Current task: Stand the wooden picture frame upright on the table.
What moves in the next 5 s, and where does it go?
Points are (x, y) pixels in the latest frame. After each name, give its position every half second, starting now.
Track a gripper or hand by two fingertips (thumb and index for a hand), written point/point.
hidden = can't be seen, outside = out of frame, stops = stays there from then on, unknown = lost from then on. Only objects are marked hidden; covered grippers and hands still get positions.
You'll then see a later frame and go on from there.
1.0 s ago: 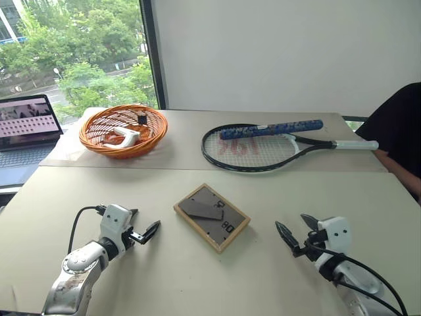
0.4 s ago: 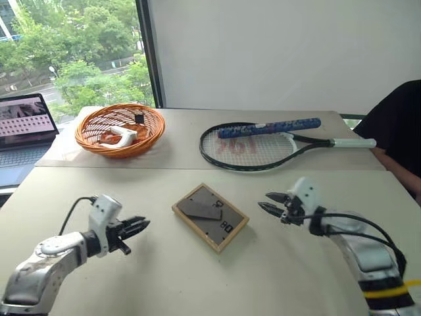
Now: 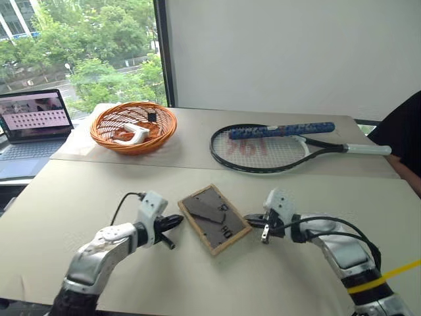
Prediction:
wooden picture frame: (214, 219) (207, 221) (207, 222) (211, 222) (214, 223) (218, 220) (213, 215) (204, 200) (203, 203) stops
left gripper: (184, 218)/(180, 216) (180, 221)/(177, 219) (185, 230)/(181, 229) (190, 233)/(184, 236) (196, 236)/(187, 243) (214, 229)/(205, 237) (210, 232)/(207, 236) (199, 218)/(195, 222) (196, 220)/(192, 224) (193, 221)/(189, 225) (191, 218)/(186, 223)
right gripper: (245, 221)/(244, 217) (245, 221)/(246, 218) (245, 218)/(247, 216) (246, 223)/(249, 221) (248, 228)/(251, 226) (240, 229)/(241, 226) (235, 224)/(237, 219) (228, 202)/(233, 187) (234, 199)/(240, 180) (241, 197)/(246, 173) (234, 193)/(238, 177)
hand on the left: outside outside outside outside (16, 174)/(12, 165) (19, 179)/(18, 170) (16, 177)/(15, 166) (17, 163)/(12, 152) (18, 159)/(11, 149) (19, 155)/(10, 147) (22, 162)/(14, 152)

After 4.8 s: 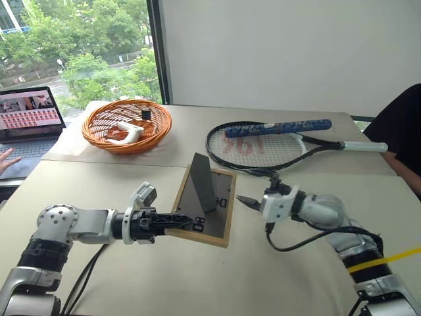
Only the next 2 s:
wooden picture frame: (203, 206) (204, 204) (211, 192) (221, 189) (228, 191)
left gripper: (193, 221)/(189, 224) (187, 214)/(183, 220) (173, 207)/(169, 209) (166, 213)/(157, 204) (161, 218)/(149, 199)
right gripper: (236, 196)/(242, 170) (230, 188)/(231, 188) (233, 181)/(231, 192) (230, 200)/(232, 203) (225, 219)/(231, 215)
hand on the left: (21, 158)/(13, 149) (22, 168)/(16, 158) (24, 173)/(18, 163) outside outside

